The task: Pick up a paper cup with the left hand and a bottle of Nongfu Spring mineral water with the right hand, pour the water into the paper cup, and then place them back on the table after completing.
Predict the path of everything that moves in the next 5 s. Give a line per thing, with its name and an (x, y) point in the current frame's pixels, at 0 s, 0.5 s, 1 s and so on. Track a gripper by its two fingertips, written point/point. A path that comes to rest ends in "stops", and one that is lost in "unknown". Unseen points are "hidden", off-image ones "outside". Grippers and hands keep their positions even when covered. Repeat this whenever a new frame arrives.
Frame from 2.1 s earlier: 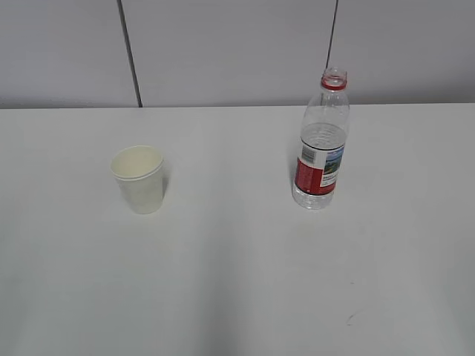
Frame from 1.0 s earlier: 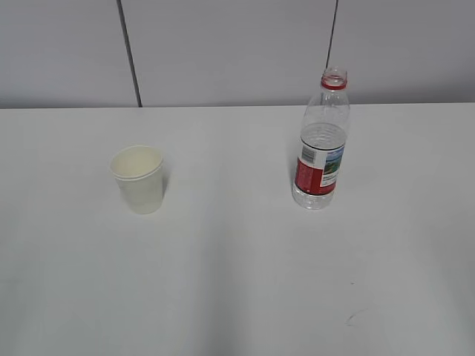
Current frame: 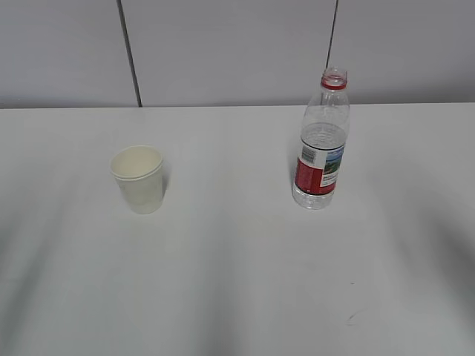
robot's left gripper: outside outside outside/(3, 181) (57, 206)/(85, 214) (66, 223)/(93, 231) (78, 210)/(108, 222) (100, 190)/(136, 199) (127, 177)/(158, 183) (132, 183)/(162, 188) (136, 185)/(157, 189) (137, 185)/(157, 189)
robot's right gripper: outside (474, 117)/outside (461, 118)/outside (457, 119)/outside (457, 117)/outside (457, 117)/outside (460, 96)/outside (460, 96)/outside (460, 96)/outside (459, 96)/outside (437, 102)/outside

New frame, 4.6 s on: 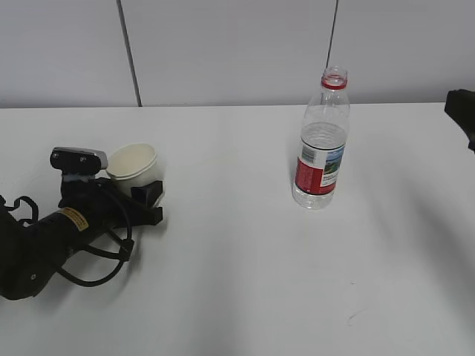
white paper cup: (136, 177) (136, 177) (136, 177) (135, 176) (132, 174) (131, 174) (132, 174) (137, 176) (141, 178) (159, 188) (185, 188)
robot's left gripper: (137, 185)/(157, 189) (137, 185)/(157, 189) (137, 185)/(157, 188) (136, 185)/(156, 188) (131, 183)/(152, 186) (131, 183)/(151, 186) (131, 183)/(151, 186) (131, 183)/(151, 186) (144, 187)/(163, 192) (166, 196)/(183, 205) (188, 189)/(203, 198)
robot's right gripper: (456, 100)/outside (429, 103)/(474, 99) (365, 131)/(401, 121) (343, 146)/(371, 138) (343, 151)/(380, 146) (333, 161)/(370, 157) (311, 158)/(345, 151) (298, 156)/(329, 148) (300, 153)/(323, 146) stops

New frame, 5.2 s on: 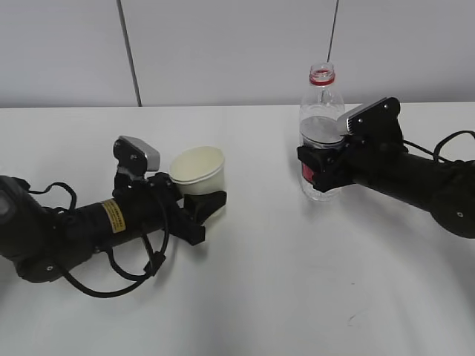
white paper cup: (199, 184) (217, 186) (235, 188) (244, 193) (247, 198) (249, 200) (248, 202) stops
clear water bottle with red label: (322, 136) (324, 134) (326, 132) (327, 130) (326, 129) (325, 128) (323, 124) stops
robot's left gripper: (207, 187)/(222, 198) (242, 193)/(257, 207) (244, 194)/(259, 208) (249, 196)/(263, 211) (252, 201)/(266, 217) (253, 203)/(267, 219) (252, 205)/(265, 221) stops
robot's right gripper: (303, 152)/(323, 140) (303, 152)/(319, 132) (308, 140)/(321, 115) (311, 140)/(320, 113) (317, 137)/(323, 110) (320, 135)/(325, 108) (320, 128)/(324, 100) (322, 126)/(324, 99) stops

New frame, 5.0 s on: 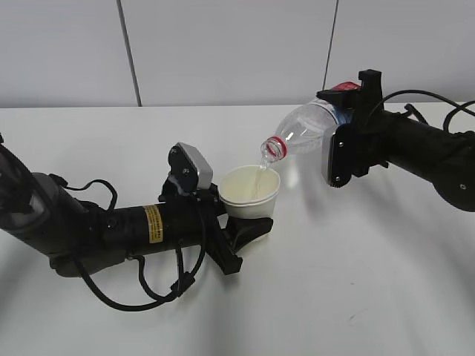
white paper cup: (249, 204) (249, 205) (249, 206) (248, 206) (247, 204) (243, 199) (237, 193) (215, 176) (178, 150) (164, 149) (151, 149)
clear water bottle with red label: (321, 121) (320, 119) (320, 118) (320, 117) (321, 116) (326, 110) (334, 100) (337, 105) (336, 122) stops
robot's left gripper: (253, 207)/(266, 224) (253, 208)/(266, 225) (252, 209)/(265, 226) (252, 209)/(265, 226) (250, 206)/(264, 222) (246, 203)/(260, 218) (238, 195)/(253, 207) (214, 182)/(230, 192) (178, 155)/(194, 163) (147, 152)/(164, 157) (147, 155)/(164, 161)
robot's right gripper: (323, 122)/(325, 96) (322, 119)/(324, 92) (322, 118)/(324, 91) (322, 118)/(324, 91) (321, 118)/(326, 91) (321, 117)/(332, 90) (319, 116)/(341, 100) (319, 112)/(342, 105) (314, 134)/(336, 129) stops

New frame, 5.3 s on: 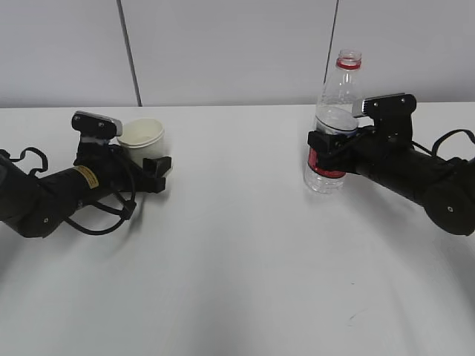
clear water bottle with red label: (335, 125) (335, 125) (335, 125) (333, 116) (329, 116) stops
robot's left gripper: (144, 154)/(167, 162) (140, 148)/(166, 155) (135, 152)/(162, 159) (121, 152)/(150, 159) (120, 152)/(150, 160) (121, 152)/(150, 160) (121, 152)/(150, 160) (121, 152)/(150, 160) (121, 152)/(150, 159) (118, 148)/(147, 157) (105, 150)/(136, 159)
robot's right gripper: (314, 137)/(335, 132) (314, 137)/(335, 132) (314, 137)/(335, 132) (313, 129)/(334, 124) (309, 128)/(329, 124) (312, 126)/(332, 122) (306, 130)/(334, 123) (306, 134)/(337, 126) (313, 135)/(346, 127) (321, 144)/(353, 135) (340, 151)/(373, 141)

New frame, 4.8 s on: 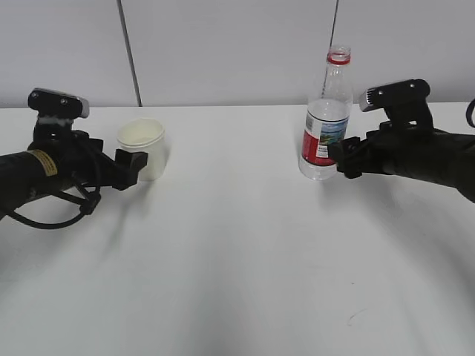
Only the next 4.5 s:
robot's left gripper: (110, 149)/(140, 158) (82, 161)/(115, 167) (16, 223)/(57, 222) outside/(9, 260) outside outside outside stops
robot's right gripper: (334, 151)/(366, 141) (366, 166)/(403, 157) (429, 219)/outside (459, 232)/outside (456, 231)/outside outside outside outside stops

